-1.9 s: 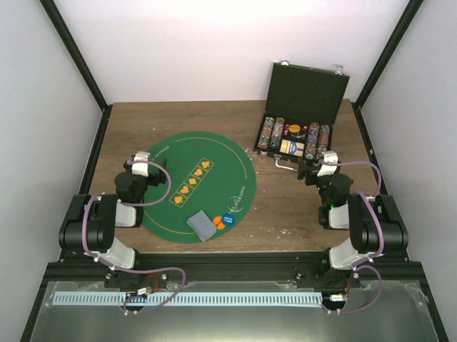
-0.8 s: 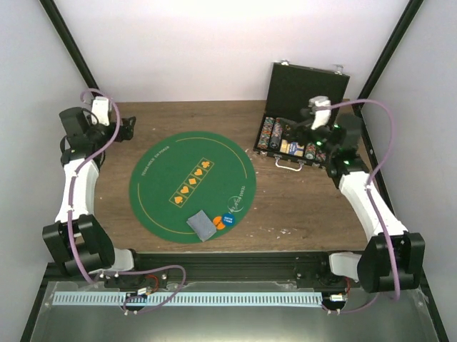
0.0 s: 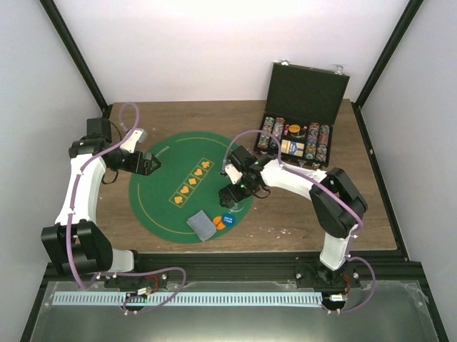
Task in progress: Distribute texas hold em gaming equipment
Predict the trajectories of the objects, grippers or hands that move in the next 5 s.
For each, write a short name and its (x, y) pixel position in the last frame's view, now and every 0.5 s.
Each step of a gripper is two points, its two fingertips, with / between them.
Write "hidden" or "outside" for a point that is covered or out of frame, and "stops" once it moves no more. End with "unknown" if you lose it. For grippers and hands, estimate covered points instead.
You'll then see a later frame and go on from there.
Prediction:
clear round dealer button: (235, 204) hidden hidden hidden (210, 159) (203, 166) (200, 166) (196, 159) (169, 163) (162, 164) (161, 164)
robot's left gripper: (139, 160)/(160, 165) (139, 161)/(160, 165) (139, 161)/(160, 166) (143, 161)/(162, 165) (181, 158)/(190, 161) (196, 159)/(200, 161) (199, 162)/(200, 163) (191, 159)/(192, 159) (159, 162)/(160, 161) (152, 163)/(157, 160) (135, 159)/(149, 154)
robot's right gripper: (221, 205)/(240, 194) (225, 211)/(242, 200) (230, 208)/(243, 199) (228, 198)/(239, 189) (209, 165)/(219, 152) (201, 173)/(209, 158) (201, 172)/(209, 157) (199, 176)/(214, 151) (204, 177)/(221, 153) (206, 180)/(223, 158) (208, 201)/(221, 179)

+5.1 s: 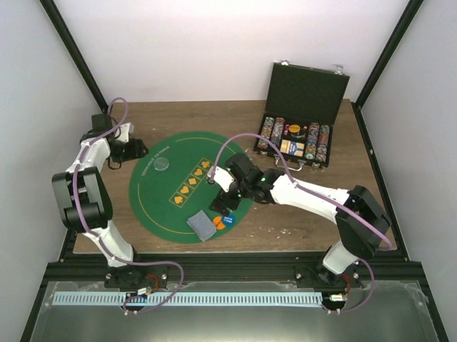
blue small blind button: (228, 219) hidden hidden hidden hidden hidden hidden hidden hidden (234, 161) (234, 161)
robot's left gripper: (133, 155)/(147, 151) (134, 161)/(149, 159) stops
robot's right gripper: (210, 208)/(221, 187) (219, 227)/(227, 209) (223, 223)/(230, 208) (223, 223)/(230, 209) (225, 225)/(232, 210) (225, 224)/(231, 211) (231, 212)/(237, 202) (230, 171)/(238, 163) (225, 167)/(239, 154) (211, 194)/(223, 179) (199, 224)/(215, 207)

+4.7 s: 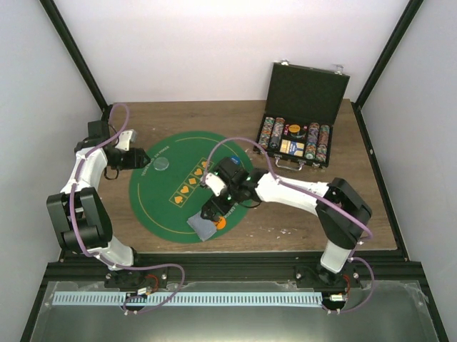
orange big blind button: (219, 222) (219, 222) (219, 222) (219, 218) (218, 211) (211, 200) (190, 195) (179, 197) hidden hidden (180, 202)
robot's left gripper: (134, 162)/(149, 160) (135, 163)/(150, 161) (136, 163)/(150, 161) (136, 163)/(150, 161) (136, 163)/(150, 161) (136, 163)/(150, 161) (135, 163)/(149, 162) (142, 169)/(156, 171) (171, 189)/(182, 198) (174, 193)/(183, 202) (176, 198)/(182, 207)
robot's right gripper: (202, 217)/(217, 200) (211, 231)/(222, 211) (221, 222)/(220, 200) (220, 229)/(217, 209) (220, 220)/(218, 207) (215, 205)/(216, 195) (191, 199)/(192, 190) (186, 201)/(190, 187) (235, 161)/(247, 149) (238, 169)/(250, 157) (238, 171)/(250, 159)

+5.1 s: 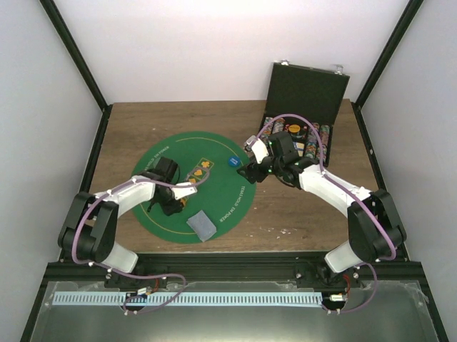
orange big blind button: (180, 202) (165, 229) (165, 231) stops
robot's left gripper: (174, 201)/(180, 211) (162, 224)/(164, 235) (166, 230)/(167, 238) (165, 195)/(170, 205) (154, 156)/(168, 162) (154, 154)/(169, 160) (153, 156)/(169, 161) (152, 158)/(168, 164) stops
robot's right gripper: (238, 171)/(250, 160) (238, 171)/(250, 160) (239, 171)/(251, 159) (276, 143)/(295, 136) (295, 148)/(308, 134) (306, 153)/(314, 135) (310, 154)/(315, 137) (308, 156)/(312, 143) (308, 158)/(312, 145) (308, 156)/(311, 147) (307, 158)/(310, 148)

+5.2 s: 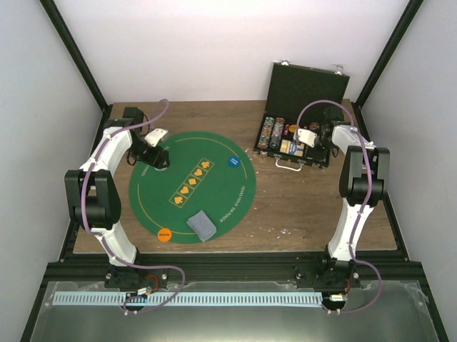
robot's right gripper: (306, 156)/(310, 144) (305, 156)/(308, 147) (307, 158)/(310, 148) (312, 159)/(316, 147) (310, 158)/(314, 147) (310, 159)/(313, 148) (305, 158)/(308, 147) (308, 159)/(313, 144) (307, 159)/(312, 145) (306, 158)/(311, 146) (301, 144)/(308, 127)

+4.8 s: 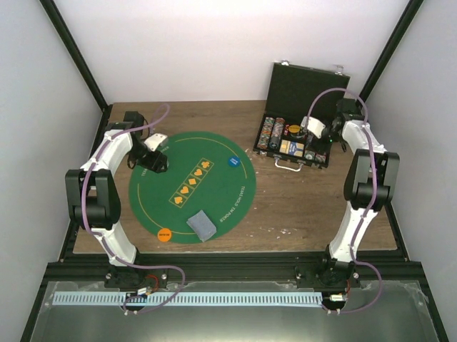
robot's left gripper: (150, 164)/(165, 170) (150, 164)/(166, 170) (151, 164)/(166, 170) (151, 164)/(166, 170) (150, 163)/(165, 169) (151, 163)/(166, 169) (150, 163)/(165, 169) (150, 163)/(165, 169) (145, 157)/(160, 162) stops
robot's right gripper: (306, 149)/(312, 134) (286, 155)/(292, 139) (288, 160)/(291, 151) (288, 159)/(290, 155) (288, 159)/(290, 156) (285, 163)/(290, 155) (285, 159)/(289, 151) (285, 159)/(286, 157) (281, 163)/(283, 161) (275, 160)/(277, 159) (273, 149)/(275, 148)

